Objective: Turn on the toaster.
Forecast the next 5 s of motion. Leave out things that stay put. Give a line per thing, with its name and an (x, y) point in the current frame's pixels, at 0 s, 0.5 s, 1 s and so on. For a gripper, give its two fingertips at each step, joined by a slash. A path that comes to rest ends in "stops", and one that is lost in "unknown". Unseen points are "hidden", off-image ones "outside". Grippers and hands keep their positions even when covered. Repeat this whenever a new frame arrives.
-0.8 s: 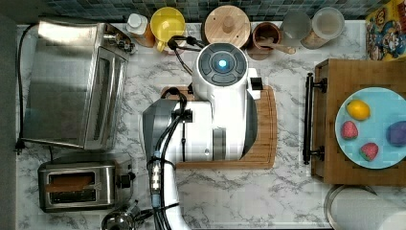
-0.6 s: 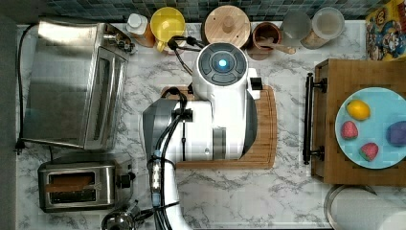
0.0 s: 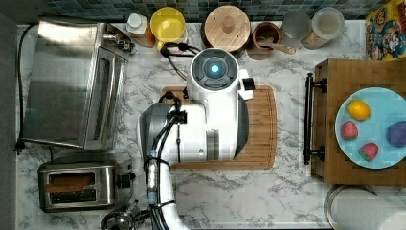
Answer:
gripper: (208, 109)/(204, 105) (194, 125)/(189, 123) (169, 153)/(163, 151) (148, 163)/(142, 163) (141, 169)/(135, 170) (120, 181)/(114, 183) (114, 185)/(108, 186) (126, 177)/(120, 178) (131, 179)/(125, 179) (129, 174)/(124, 175) (127, 177)/(122, 178)

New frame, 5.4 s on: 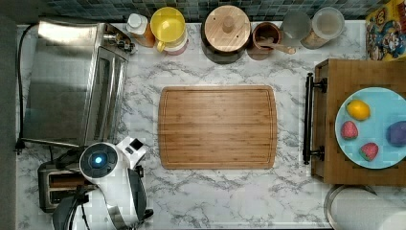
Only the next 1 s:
gripper: (127, 176)/(122, 177) (130, 173)/(125, 173) (133, 168)/(127, 168)

